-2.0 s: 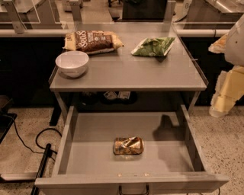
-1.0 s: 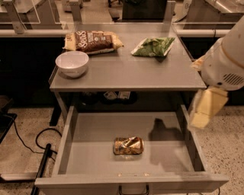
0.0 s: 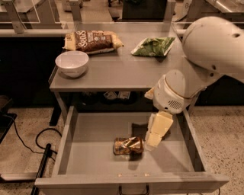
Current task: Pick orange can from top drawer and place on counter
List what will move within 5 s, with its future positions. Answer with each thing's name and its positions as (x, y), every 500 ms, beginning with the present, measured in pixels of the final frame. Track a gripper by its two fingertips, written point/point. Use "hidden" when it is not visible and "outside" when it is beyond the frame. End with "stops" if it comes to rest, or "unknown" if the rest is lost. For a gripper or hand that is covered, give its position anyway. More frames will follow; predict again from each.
robot gripper with yellow fingers: (149, 148)/(146, 95) (144, 155)/(143, 102) (138, 161)/(140, 110) (136, 161)/(139, 112) (134, 161)/(138, 113) (133, 162)/(136, 116) (132, 163)/(135, 119) (130, 164)/(134, 121) (129, 166)/(133, 125) (128, 165)/(131, 129) (127, 158)/(128, 136)

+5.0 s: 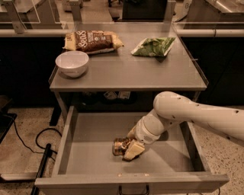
dented orange can: (128, 147) (127, 148) (129, 147) (135, 133) (141, 116) (147, 102) (148, 96) (144, 83) (141, 70) (135, 67) (128, 68)
robot gripper with yellow fingers: (127, 158)/(128, 136) (128, 154)/(128, 139) (129, 152)/(129, 137) (135, 138)/(135, 125) (141, 120)/(141, 107) (147, 107)/(146, 94) (147, 100)/(147, 88) (144, 86)/(144, 75) (141, 73)/(141, 62) (135, 70)/(136, 59) (129, 70)/(130, 59)

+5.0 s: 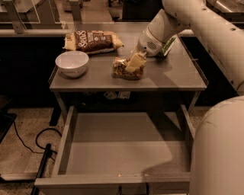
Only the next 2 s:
robot gripper with yellow fingers: (129, 70)/(130, 59) (126, 72)/(127, 61) (126, 73)/(127, 62) (126, 74)/(127, 61) (125, 76)/(127, 59)

